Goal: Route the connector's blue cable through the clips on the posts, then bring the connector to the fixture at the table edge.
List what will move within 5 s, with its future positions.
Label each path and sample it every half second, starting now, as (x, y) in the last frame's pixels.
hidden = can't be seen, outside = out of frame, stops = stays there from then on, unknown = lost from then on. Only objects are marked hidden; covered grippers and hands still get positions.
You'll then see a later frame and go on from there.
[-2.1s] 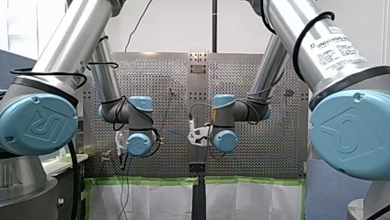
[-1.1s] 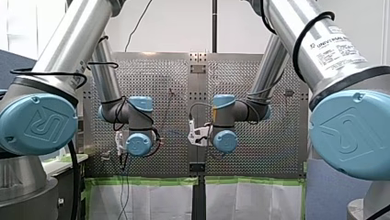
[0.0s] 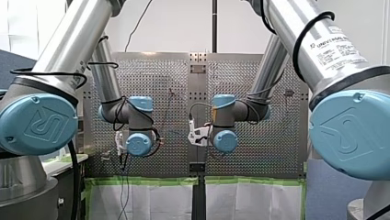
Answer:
blue cable with connector: (146, 157) (146, 157) (146, 157) (146, 157) (146, 158) (146, 160) (146, 162) (146, 158) (146, 150) (145, 143) (144, 138)
robot's left gripper: (153, 134) (153, 134) (153, 134) (153, 134) (154, 140) (154, 143) (155, 144) (156, 134) (151, 121) (149, 113) (151, 106)
robot's right gripper: (209, 130) (209, 130) (209, 130) (209, 130) (209, 129) (208, 141) (211, 154) (211, 151) (208, 132) (205, 107) (210, 97)

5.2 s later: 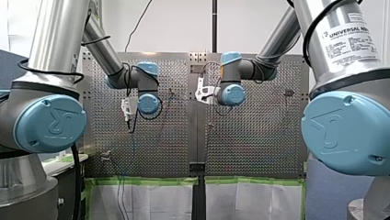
robot's left gripper: (153, 102) (155, 95) (154, 93) (153, 95) (154, 92) (153, 92) (155, 95) (154, 92) (155, 93) (157, 88) (156, 89)
robot's right gripper: (213, 98) (212, 103) (211, 96) (213, 95) (216, 95) (216, 95) (216, 94) (222, 94) (226, 91) (222, 94) (221, 91)

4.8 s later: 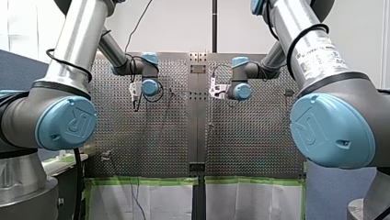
blue cable with connector: (147, 131) (147, 132) (147, 132) (149, 133) (150, 133) (150, 132) (152, 134) stops
robot's left gripper: (157, 88) (157, 94) (157, 93) (155, 97) (157, 95) (159, 89) (157, 88) (157, 108) (158, 102) (166, 98) (168, 93)

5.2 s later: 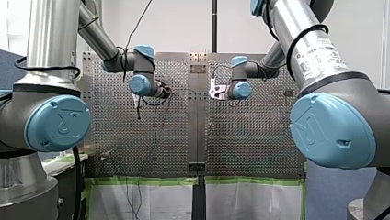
robot's left gripper: (167, 93) (166, 92) (171, 91) (182, 95) (189, 92) (186, 91) (184, 93) (183, 93) stops

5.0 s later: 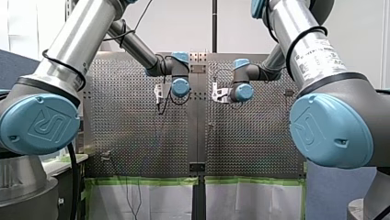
robot's left gripper: (180, 92) (181, 92) (181, 96) (182, 110) (185, 112) (186, 116) (184, 118) (185, 121) (186, 128) (187, 127) (190, 126)
robot's right gripper: (224, 98) (224, 99) (226, 104) (227, 107) (227, 107) (228, 114) (227, 116) (231, 119) (234, 118) (238, 121) (237, 122)

